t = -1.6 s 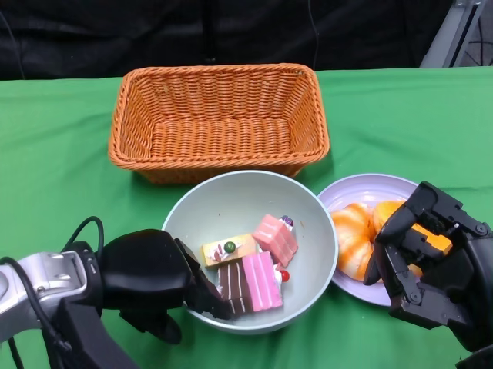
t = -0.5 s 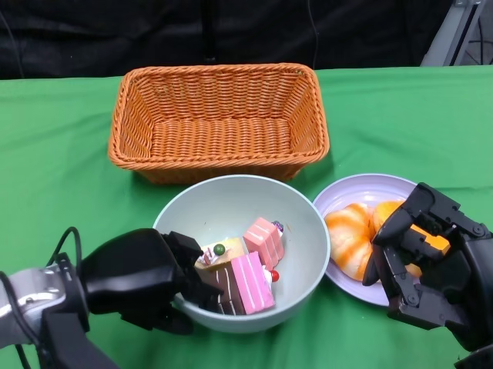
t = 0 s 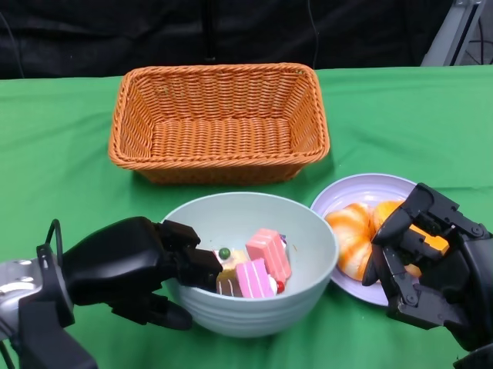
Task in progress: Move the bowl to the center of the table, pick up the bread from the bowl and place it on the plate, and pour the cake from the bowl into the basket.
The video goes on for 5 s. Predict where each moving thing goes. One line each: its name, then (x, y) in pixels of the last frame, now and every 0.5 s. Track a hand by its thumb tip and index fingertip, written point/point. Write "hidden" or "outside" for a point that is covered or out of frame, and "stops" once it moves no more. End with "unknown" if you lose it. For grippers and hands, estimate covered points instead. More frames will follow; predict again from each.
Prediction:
pale blue-green bowl: (249, 263) (264, 218) (275, 170) (272, 105) (280, 79) (292, 65) (285, 51) (276, 40) (269, 30) (268, 31) (264, 25)
salmon-pink cake slice: (269, 255) (281, 210) (290, 162) (283, 101) hidden hidden hidden (249, 142) hidden hidden (171, 125)
yellow cake slice: (224, 264) (238, 224) (249, 181) (246, 124) hidden hidden hidden hidden (223, 136) stops
bright pink striped cake slice: (257, 284) (273, 237) (287, 186) (289, 117) hidden hidden hidden hidden (261, 136) (258, 141) (259, 142)
brown chocolate cake slice: (227, 295) hidden hidden hidden hidden hidden hidden hidden (262, 143) (251, 146) (249, 148)
left black robot hand: (190, 323)/(215, 296) (206, 281)/(225, 248) (224, 235)/(237, 196) (251, 173)/(257, 128) (272, 129)/(264, 85) (287, 88)/(259, 49) (274, 41)/(238, 31) (248, 9)/(222, 21) (215, 2)/(220, 16) (212, 0)/(220, 18) (233, 0)/(211, 10)
right black robot hand: (378, 251)/(365, 284) (373, 256)/(361, 288) (366, 262)/(357, 293) (357, 273)/(350, 302) (352, 280)/(346, 310) (347, 285)/(343, 316) (343, 287)/(338, 319) (340, 289)/(336, 321) stops

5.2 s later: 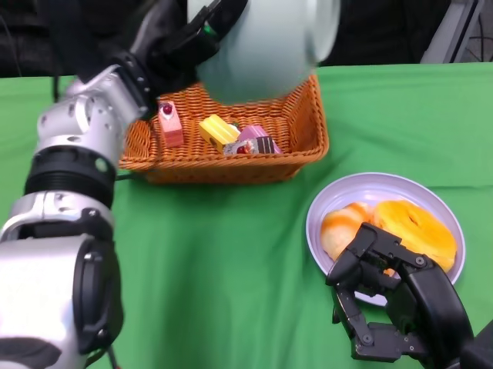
pale blue-green bowl: (260, 20) (253, 71) (239, 121) (204, 171) (185, 229) (179, 256) (172, 253) (170, 251) (167, 252) stops
left black robot hand: (245, 0)/(204, 4) (223, 103)/(214, 84) (198, 196)/(215, 163) (161, 255)/(178, 238) (136, 311)/(150, 302) (130, 336)/(145, 327) (127, 337)/(157, 307) (119, 324)/(173, 265) (104, 285)/(165, 226) (97, 290)/(151, 260) (103, 315)/(136, 308)
right black robot hand: (339, 291)/(335, 323) (342, 290)/(337, 322) (344, 289)/(340, 320) (347, 287)/(343, 320) (348, 287)/(344, 320) (348, 287)/(345, 320) (348, 286)/(345, 319) (348, 286)/(345, 318) (346, 285)/(343, 318) (348, 286)/(344, 317) (347, 306)/(345, 333)

